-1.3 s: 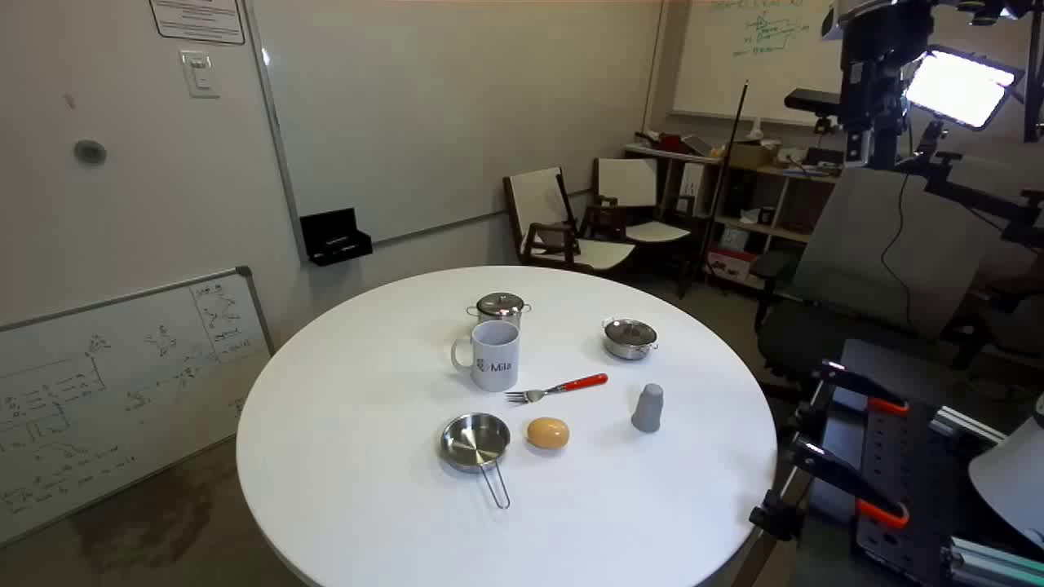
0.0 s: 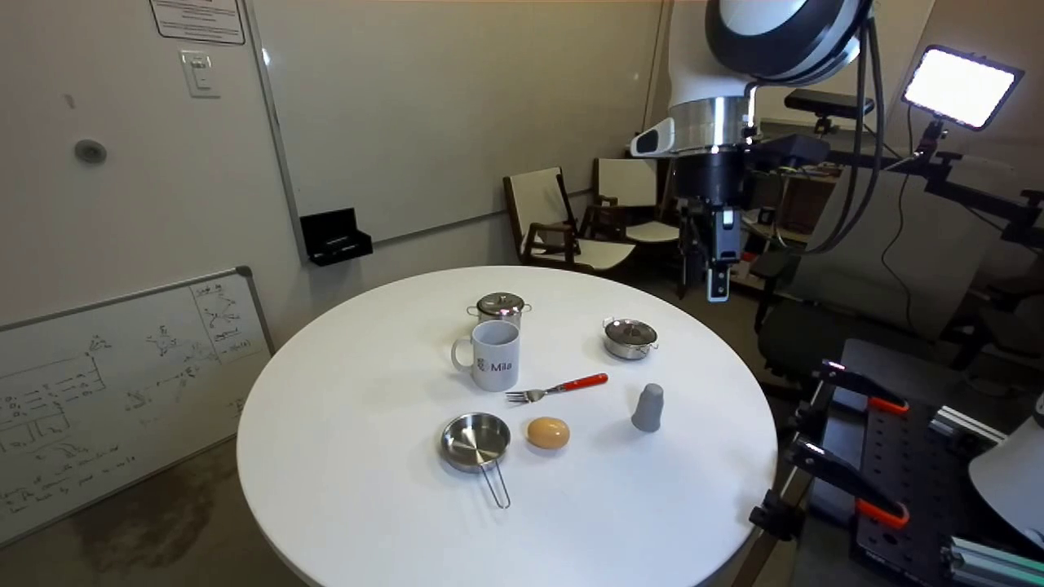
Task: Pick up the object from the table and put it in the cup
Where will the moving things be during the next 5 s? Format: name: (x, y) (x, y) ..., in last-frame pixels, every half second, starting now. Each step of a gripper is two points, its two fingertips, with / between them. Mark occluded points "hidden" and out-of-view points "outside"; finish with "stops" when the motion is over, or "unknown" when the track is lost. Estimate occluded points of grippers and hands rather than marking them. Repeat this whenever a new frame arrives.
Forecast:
gray salt shaker: (648, 409) (648, 409) (648, 409) (648, 409) (648, 409) (648, 409) (650, 414) (651, 423) (624, 386) (593, 359) (563, 338)
gripper: (692, 284)/(714, 300) (682, 290)/(705, 306) (688, 314)/(703, 335) (689, 354)/(701, 378) (668, 361)/(676, 384) (656, 375)/(664, 399) (645, 386)/(652, 409) (651, 407)/(655, 419) (624, 380)/(630, 392) (581, 312)/(588, 323) (547, 311)/(555, 322)

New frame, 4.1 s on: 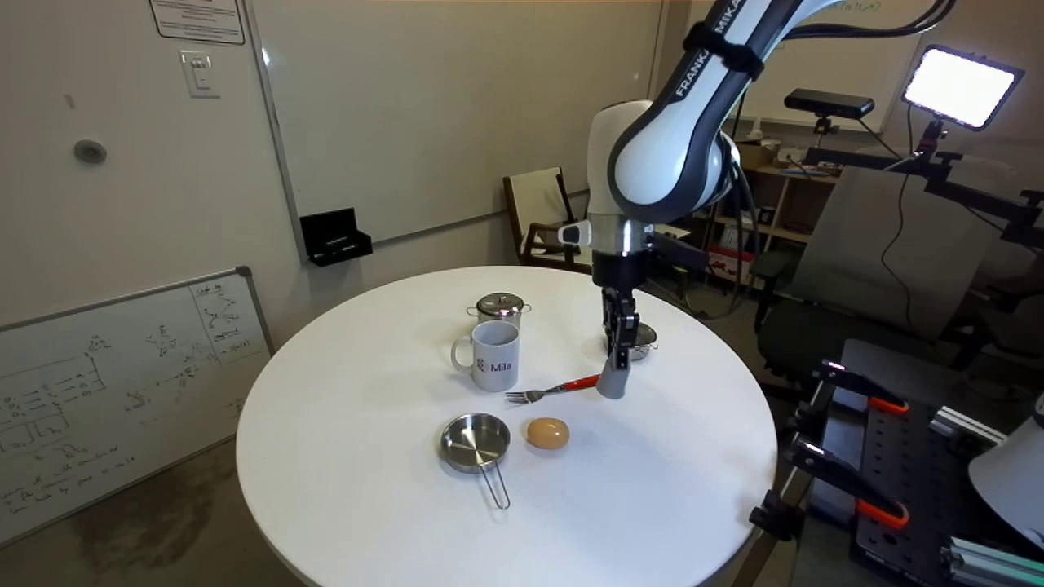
gray salt shaker: (615, 373) (585, 353) (554, 333) (543, 324) (542, 322) (543, 322) (532, 318) (512, 308) (494, 303) (494, 322) (494, 341)
gripper: (613, 357)/(619, 368) (567, 308)/(574, 319) (546, 312)/(555, 322) (541, 310)/(551, 319) (538, 309)/(549, 317) (539, 309)/(552, 316) (539, 309)/(552, 316) (511, 284)/(524, 291) (491, 290)/(505, 297) (490, 310)/(503, 317) (486, 312)/(500, 321)

